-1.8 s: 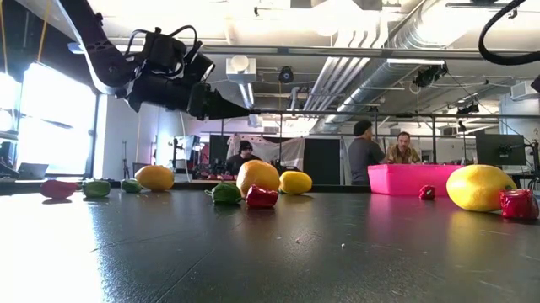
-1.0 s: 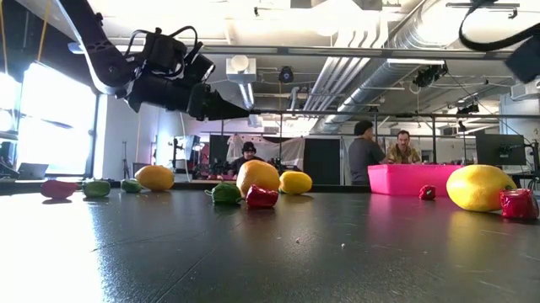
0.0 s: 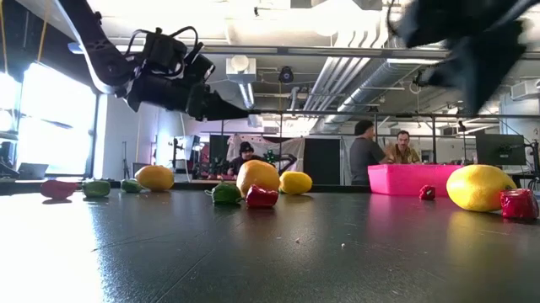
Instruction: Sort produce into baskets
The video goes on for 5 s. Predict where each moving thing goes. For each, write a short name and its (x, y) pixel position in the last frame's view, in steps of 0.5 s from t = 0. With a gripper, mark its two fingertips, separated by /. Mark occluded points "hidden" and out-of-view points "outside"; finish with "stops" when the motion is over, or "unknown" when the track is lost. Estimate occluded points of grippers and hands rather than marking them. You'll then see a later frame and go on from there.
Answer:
left gripper: (249, 114)/(249, 113) (235, 121)/(235, 120) (207, 113)/(207, 111) (189, 112)/(189, 111) (172, 113)/(173, 111) (152, 122)/(156, 120) (130, 144)/(135, 142) (103, 157)/(110, 155) (70, 168)/(79, 165) (54, 182)/(60, 180) (55, 185)/(59, 183)
right gripper: (471, 118)/(419, 82) (326, 123)/(324, 120) (315, 117)/(313, 114) (316, 119)/(314, 115) (317, 119)/(314, 116) stops

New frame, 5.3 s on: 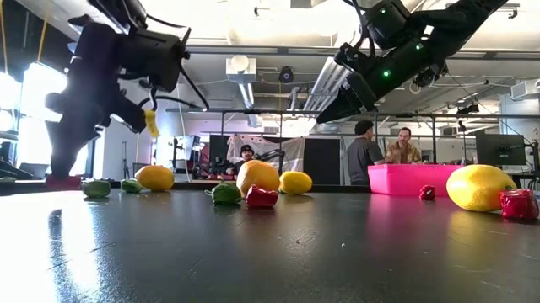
red pepper: (63, 183) (59, 134) hidden hidden hidden hidden hidden hidden hidden hidden hidden
left gripper: (57, 181)/(62, 180) (55, 133)/(59, 132) outside outside outside outside outside outside (175, 116)/(195, 88) (209, 101)/(206, 83) (219, 94)/(206, 82)

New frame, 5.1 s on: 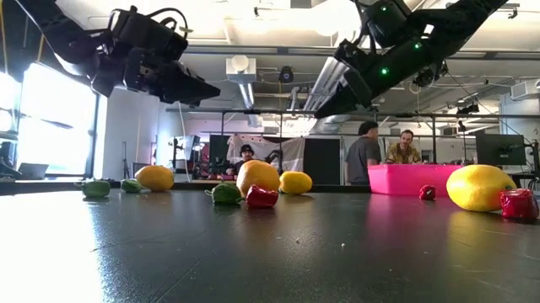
yellow lemon: (294, 183) (294, 183) (294, 183) (294, 183) (294, 183) (309, 172) (361, 138) (401, 131) (420, 151) (431, 162) hidden
left gripper: (220, 93)/(205, 82) (219, 97)/(204, 85) (217, 102)/(204, 88) (217, 104)/(203, 89) stops
right gripper: (317, 120)/(314, 115) (307, 135)/(304, 131) (298, 151)/(295, 148) (291, 168)/(290, 165) (293, 180)/(292, 177) (311, 172)/(309, 170) (365, 138)/(361, 136) (405, 132)/(400, 131) (423, 152)/(418, 151) (435, 165)/(429, 164) (439, 168)/(431, 166)

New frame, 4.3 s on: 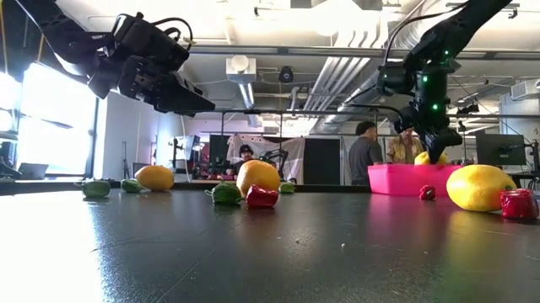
green pepper: (225, 194) (225, 194) (225, 194) (225, 194) (225, 194) (225, 194) (225, 194) (225, 194) (225, 194) (225, 194) (225, 178)
left gripper: (215, 107)/(202, 93) (215, 107)/(202, 93) (215, 107)/(202, 93) (216, 109)/(202, 93) (214, 109)/(198, 93) (209, 109)/(193, 94) (203, 113)/(190, 96) (207, 124)/(194, 98) (212, 152)/(202, 123) (207, 185)/(209, 170) (206, 184)/(212, 176)
right gripper: (434, 164)/(429, 162) (437, 167)/(431, 165) (441, 169)/(432, 168) (428, 158)/(423, 155) (398, 148)/(395, 146) (360, 143)/(358, 141) (342, 125)/(339, 121) (336, 111)/(333, 106) (335, 113)/(331, 108) (334, 119)/(331, 115) (323, 118)/(320, 111)

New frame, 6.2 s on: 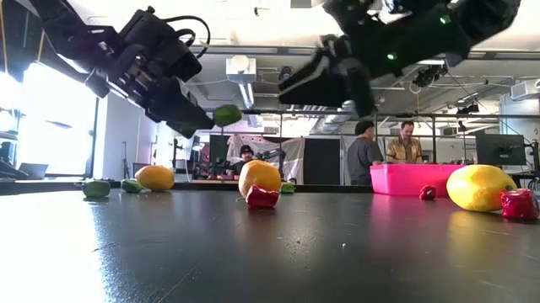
green pepper: (226, 115) (229, 105) (230, 98) (233, 97) (295, 92) (475, 103) hidden hidden hidden hidden hidden
left gripper: (212, 125)/(213, 122) (214, 115)/(215, 112) (215, 108)/(217, 104) (219, 111)/(221, 106) (225, 113)/(227, 108) stops
right gripper: (279, 100)/(279, 88) (240, 109)/(239, 92) (229, 105)/(231, 91) (232, 101)/(233, 93) (295, 94)/(295, 88) (477, 103)/(472, 100) outside outside outside outside outside

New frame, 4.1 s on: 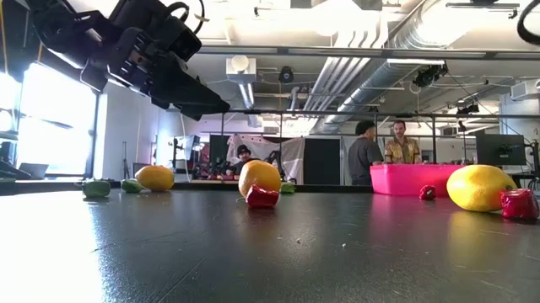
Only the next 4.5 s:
left gripper: (227, 111)/(229, 106) (227, 111)/(229, 106) (225, 112)/(228, 107) (221, 124)/(224, 119) (212, 145)/(214, 141) (176, 143)/(180, 139) (154, 140)/(159, 138) (143, 159)/(149, 157) (144, 175)/(150, 172) (150, 180)/(156, 178)
right gripper: outside outside outside outside (369, 127)/(365, 123) (338, 131)/(334, 127) (320, 122)/(317, 119) (315, 119)/(313, 116) stops

